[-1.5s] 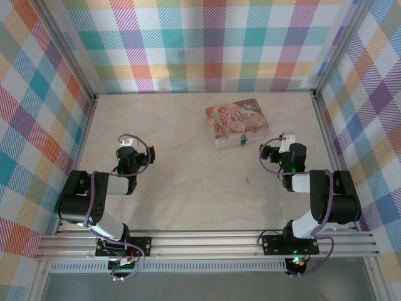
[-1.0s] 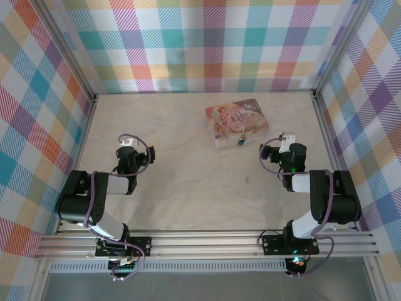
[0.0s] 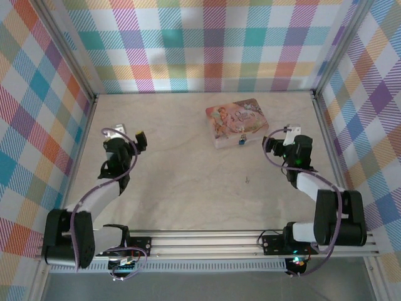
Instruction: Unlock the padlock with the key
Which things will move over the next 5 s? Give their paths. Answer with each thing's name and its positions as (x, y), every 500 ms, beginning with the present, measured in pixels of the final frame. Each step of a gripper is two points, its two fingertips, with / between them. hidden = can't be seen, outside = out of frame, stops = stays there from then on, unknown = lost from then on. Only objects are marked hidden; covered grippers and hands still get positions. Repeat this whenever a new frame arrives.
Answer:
pink illustrated tin box: (237, 123) (237, 123) (237, 123) (238, 123) (234, 127) (225, 137) (212, 148) (210, 150) stops
small blue padlock: (242, 141) (242, 141) (241, 141) (243, 141) (237, 145) (226, 156) (209, 169) (206, 171) stops
robot's left gripper: (114, 136)/(137, 131) (147, 128)/(165, 119) (195, 128)/(212, 123) (213, 129)/(229, 124) (212, 131)/(228, 127) (198, 142)/(216, 138) (180, 146)/(199, 143) (167, 141)/(187, 136) (163, 144)/(183, 139) stops
robot's right gripper: (269, 136)/(291, 137) (268, 117)/(286, 122) (260, 116)/(274, 124) (257, 114)/(269, 123) (253, 118)/(266, 125) (241, 137)/(253, 143) (226, 161)/(238, 165) (240, 164)/(257, 167) (249, 178)/(260, 182) (247, 178)/(255, 180) (249, 179)/(254, 180)

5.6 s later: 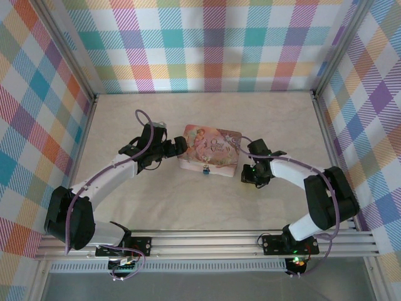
robot's left gripper: (162, 146)/(183, 142) (162, 146)/(182, 142) (161, 147)/(182, 144) (160, 146)/(181, 142) (169, 145)/(187, 138) (205, 136)/(217, 135) (225, 143)/(232, 144) (229, 145)/(229, 145) (219, 145)/(219, 145) (217, 143)/(217, 143) (222, 142)/(222, 142)
robot's right gripper: (246, 179)/(251, 180) (243, 178)/(249, 179) (245, 181)/(249, 182) (249, 179)/(249, 179) (247, 159)/(247, 159) (232, 155)/(233, 155) (229, 155)/(229, 155) (229, 153)/(229, 153) (230, 156)/(236, 154) (226, 155)/(230, 151) (221, 156)/(223, 153)

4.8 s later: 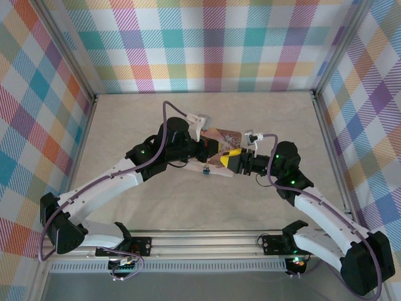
small metal key: (220, 156) (219, 155) (220, 154) (220, 154) (220, 154) (220, 154) (221, 154) (221, 154) (219, 153) (211, 147) (208, 145)
robot's left gripper: (221, 142)/(221, 142) (223, 143)/(223, 143) (224, 144)/(224, 144) (225, 143)/(225, 143) (225, 142)/(226, 142) (226, 143)/(226, 143) (226, 143)/(226, 143) (218, 140)/(224, 142) (187, 148)/(207, 153) (175, 163)/(196, 168) (178, 166)/(199, 171)
robot's right gripper: (222, 155)/(224, 152) (221, 155)/(223, 152) (222, 153)/(223, 152) (222, 153)/(223, 152) (222, 152)/(223, 152) (222, 152)/(223, 151) (223, 152)/(224, 151) (225, 153)/(225, 153) (224, 154)/(224, 154) (214, 149)/(215, 149) (210, 145)/(210, 145)

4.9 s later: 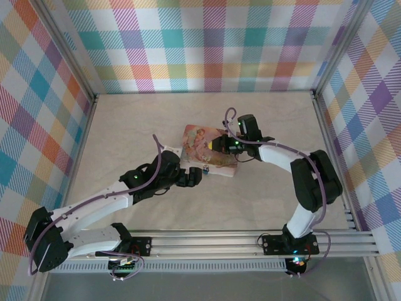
robot's left gripper: (177, 165)/(198, 170) (182, 166)/(203, 171) (189, 169)/(207, 174) (195, 168)/(212, 174) (198, 170)/(213, 175) (201, 169)/(213, 173) (203, 169)/(212, 172) stops

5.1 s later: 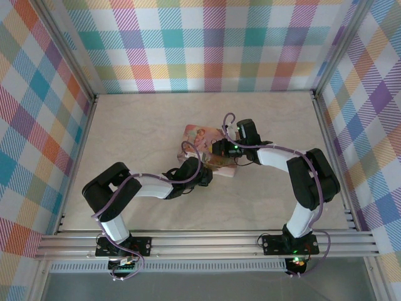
small metal key: hidden hidden (226, 159) (224, 171) (221, 175) (221, 171) (220, 169) (218, 170) stops
robot's left gripper: (206, 169)/(211, 170) (207, 168)/(212, 169) (212, 166)/(217, 166) (213, 165)/(217, 164) (213, 164)/(216, 163) stops
robot's right gripper: (211, 149)/(211, 149) (214, 151)/(214, 151) (226, 151)/(226, 151) (228, 175)/(228, 175) (225, 176)/(225, 176) (225, 173)/(225, 173) (224, 170)/(224, 170) (221, 172)/(221, 172) stops

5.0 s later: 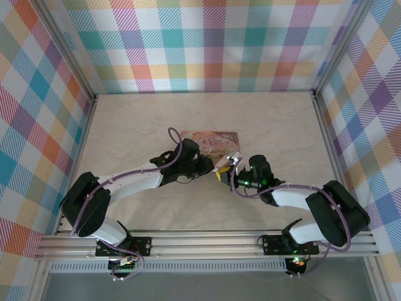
small metal key: (215, 170) (214, 169) (214, 169) (213, 166) (211, 164) (210, 162) (210, 163) (213, 168) (213, 172) (211, 175) (209, 176)
robot's left gripper: (210, 165)/(213, 164) (211, 164)/(214, 163) (211, 164)/(215, 163) (210, 162)/(214, 161) (210, 160)/(213, 159) (210, 159)/(213, 158) (210, 159)/(213, 158) (213, 163)/(216, 162) (212, 169)/(218, 166) (203, 163)/(214, 158) (196, 173)/(204, 167)
robot's right gripper: (218, 171)/(218, 171) (218, 170)/(218, 170) (218, 169)/(218, 169) (216, 166)/(216, 166) (214, 163)/(214, 163) (213, 162)/(213, 162) (213, 162)/(213, 162) (217, 167)/(217, 167) (216, 173)/(216, 173) (215, 174)/(215, 174) (210, 176)/(210, 176)

